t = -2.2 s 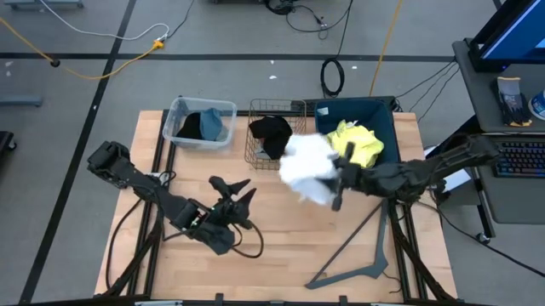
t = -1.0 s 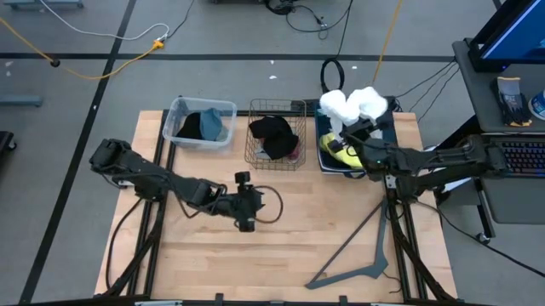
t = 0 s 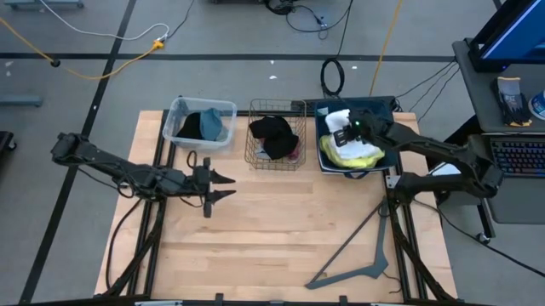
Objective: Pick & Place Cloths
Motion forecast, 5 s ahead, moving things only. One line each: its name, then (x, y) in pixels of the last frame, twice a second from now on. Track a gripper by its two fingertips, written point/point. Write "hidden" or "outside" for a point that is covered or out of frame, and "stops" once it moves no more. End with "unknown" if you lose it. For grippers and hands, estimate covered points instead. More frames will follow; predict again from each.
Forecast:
robot's left gripper: (236, 182)/(237, 191) (236, 184)/(236, 193) (235, 185)/(236, 194) (236, 187)/(235, 197) (236, 187)/(235, 197) (224, 179)/(224, 189) (220, 168)/(221, 177) (215, 167)/(216, 176) (214, 170)/(214, 179) stops
robot's right gripper: (344, 128)/(349, 126) (339, 139)/(345, 136) (338, 138)/(352, 132) (341, 133)/(355, 128) (343, 133)/(354, 126) (334, 146)/(335, 146) (334, 168)/(334, 168) (348, 171)/(348, 171) (342, 181)/(342, 181) (347, 180)/(347, 180) (342, 183)/(342, 183)

